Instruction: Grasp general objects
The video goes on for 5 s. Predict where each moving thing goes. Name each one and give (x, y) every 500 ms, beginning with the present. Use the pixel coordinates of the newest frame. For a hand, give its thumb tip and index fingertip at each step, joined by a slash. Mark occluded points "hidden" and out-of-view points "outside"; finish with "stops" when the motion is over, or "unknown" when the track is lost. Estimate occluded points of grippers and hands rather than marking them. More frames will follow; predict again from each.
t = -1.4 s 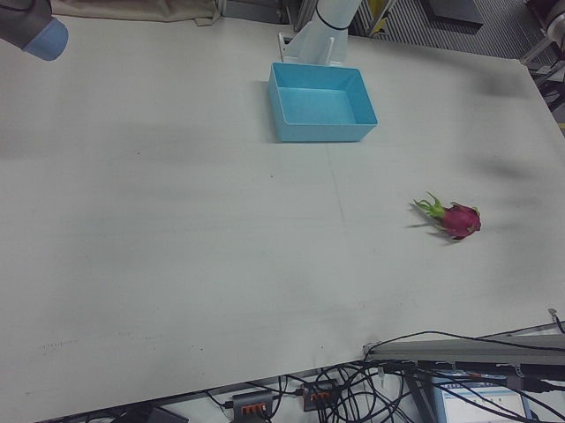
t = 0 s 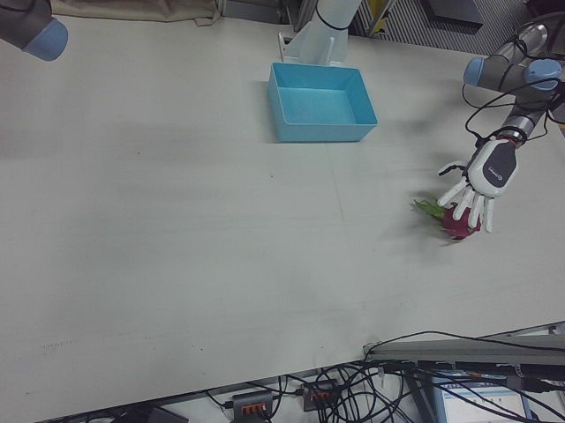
dragon fruit: (454, 219) (454, 219) (454, 218) (453, 216) (453, 214) (453, 214) (453, 212) (454, 210) (452, 202) (442, 179) (416, 142)
robot hand: (440, 173)/(440, 204) (446, 185)/(446, 215) (452, 195)/(452, 226) (449, 199)/(452, 233) (447, 202)/(452, 240) (446, 203)/(451, 241) (442, 197)/(450, 235) (437, 190)/(449, 229) (437, 189)/(447, 220) (433, 169)/(437, 199) (409, 127)/(406, 159)

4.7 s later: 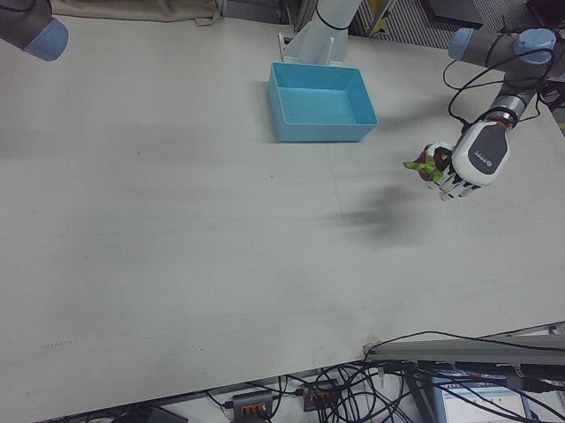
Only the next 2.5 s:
dragon fruit: (436, 165) (400, 124) (363, 83) (328, 89) (304, 103) (304, 102)
robot hand: (429, 153)/(430, 186) (393, 106)/(387, 138) (358, 60)/(344, 90) (340, 56)/(319, 89) (336, 64)/(307, 108) (345, 63)/(308, 128)

